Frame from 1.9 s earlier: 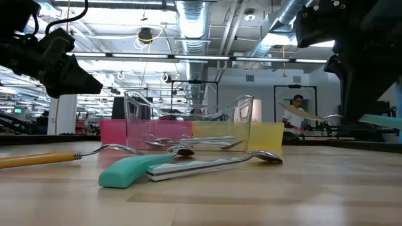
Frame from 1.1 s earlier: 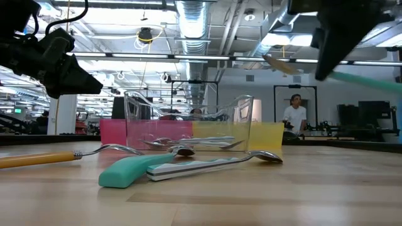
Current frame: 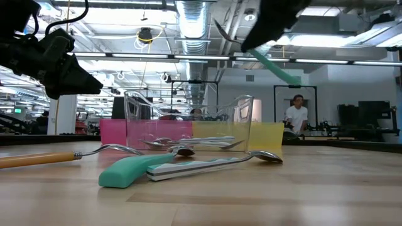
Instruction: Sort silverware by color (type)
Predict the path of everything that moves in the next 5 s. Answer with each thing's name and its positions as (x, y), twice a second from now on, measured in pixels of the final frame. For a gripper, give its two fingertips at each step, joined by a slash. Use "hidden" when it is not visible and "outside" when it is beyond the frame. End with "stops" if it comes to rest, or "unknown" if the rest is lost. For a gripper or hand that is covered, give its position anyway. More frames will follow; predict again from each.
teal-handled spoon: (260, 57) (218, 35) (213, 43) (198, 53) (184, 70) (172, 91) (161, 109) hidden hidden hidden hidden
robot's right gripper: (244, 49)/(244, 50) (206, 18)/(207, 20) (204, 35)/(205, 35) (202, 41)/(203, 41) (170, 59)/(171, 60) (156, 87)/(158, 88) (158, 108)/(160, 109) (160, 116)/(162, 116) stops

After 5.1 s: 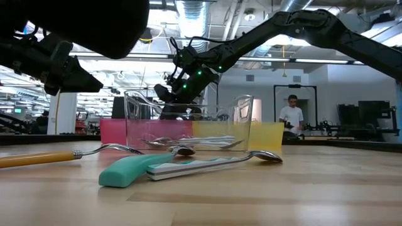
robot's right gripper: (161, 117)/(164, 118) (158, 115)/(164, 117) (157, 99)/(164, 102) (165, 67)/(171, 71) (195, 16)/(199, 21) (244, 8)/(245, 15) (265, 7)/(261, 16) (243, 6)/(238, 17) (216, 8)/(213, 22) stops

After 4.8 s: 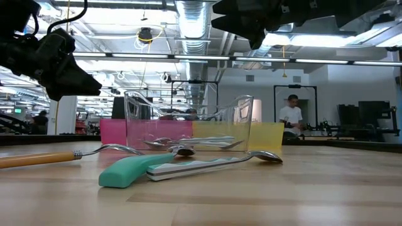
orange-handled spoon: (64, 156) (64, 156) (64, 156) (64, 156) (64, 156) (64, 156) (64, 156) (64, 156) (66, 151) (76, 121) (98, 58)
robot's left gripper: (99, 93)/(100, 88) (99, 93)/(100, 88) (95, 75)/(88, 64) (87, 64)/(76, 50) (88, 72)/(77, 58) (92, 88)/(87, 79) (97, 118)/(94, 115) (88, 153)/(88, 156) (83, 159)/(82, 160) (103, 109)/(103, 109) (111, 46)/(111, 46)

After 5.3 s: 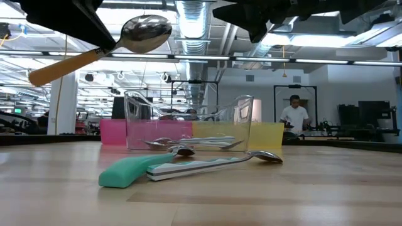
orange-handled spoon: (104, 50) (144, 48) (170, 51) (170, 54) (171, 57) (170, 60) (178, 64) (167, 33) (214, 78) (217, 77) (231, 88)
robot's left gripper: (111, 45)/(111, 45) (144, 45)/(144, 45) (170, 45)/(170, 45) (169, 46)/(169, 46) (168, 48)/(168, 48) (159, 54)/(155, 55) (138, 16)/(130, 18) (110, 1)/outside (97, 42)/(91, 41) (85, 58)/(80, 59) (95, 43)/(94, 44)
robot's right gripper: outside/(214, 15) outside/(215, 11) outside/(210, 17) (195, 22)/(194, 38) (197, 42)/(197, 46) (198, 46)/(198, 46) (198, 52)/(198, 53) (183, 20)/(184, 20) (220, 61)/(220, 61) (222, 64)/(223, 64) (246, 75)/(246, 75)

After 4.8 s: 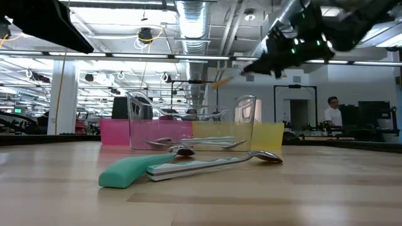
orange-handled spoon: (232, 77) (229, 105) (236, 113) (242, 119) hidden hidden hidden hidden hidden hidden hidden
robot's left gripper: (92, 50)/(89, 50) (83, 41)/(78, 38) (75, 27)/(58, 9) (85, 36)/(71, 20) (87, 38)/(74, 23) (89, 39)/(77, 25) (87, 45)/(76, 31) (87, 49)/(75, 36) (86, 51)/(75, 38) stops
robot's right gripper: (242, 68)/(242, 68) (241, 94)/(241, 94) (241, 103)/(241, 103) (244, 111)/(244, 111) (246, 116)/(247, 117) (243, 112)/(246, 116) (229, 87)/(231, 93) (214, 60)/(214, 69) (222, 39)/(214, 48) (230, 121)/(217, 122) (254, 151)/(239, 150)

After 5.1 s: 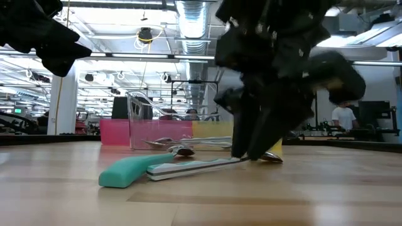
spoon with white and green patterned handle: (210, 165) (211, 161) (212, 160) (219, 129) (225, 97) (198, 51) (183, 34) (187, 61) (192, 88) (193, 108) (192, 116)
teal-handled spoon: (143, 165) (124, 163) (102, 158) stops
robot's left gripper: (88, 51)/(77, 39) (88, 52)/(77, 39) (89, 53)/(79, 40) (89, 53)/(79, 42) (89, 56)/(80, 44) (90, 56)/(81, 45) (91, 56)/(83, 45) stops
robot's right gripper: (252, 159)/(237, 157) (248, 171)/(243, 170) (246, 171)/(245, 171) (254, 142)/(253, 142) (250, 105)/(249, 106) (224, 53)/(223, 54) (176, 26)/(176, 26) (194, 74)/(194, 74) (198, 108)/(199, 108) (198, 111)/(199, 111) (198, 117)/(198, 117)

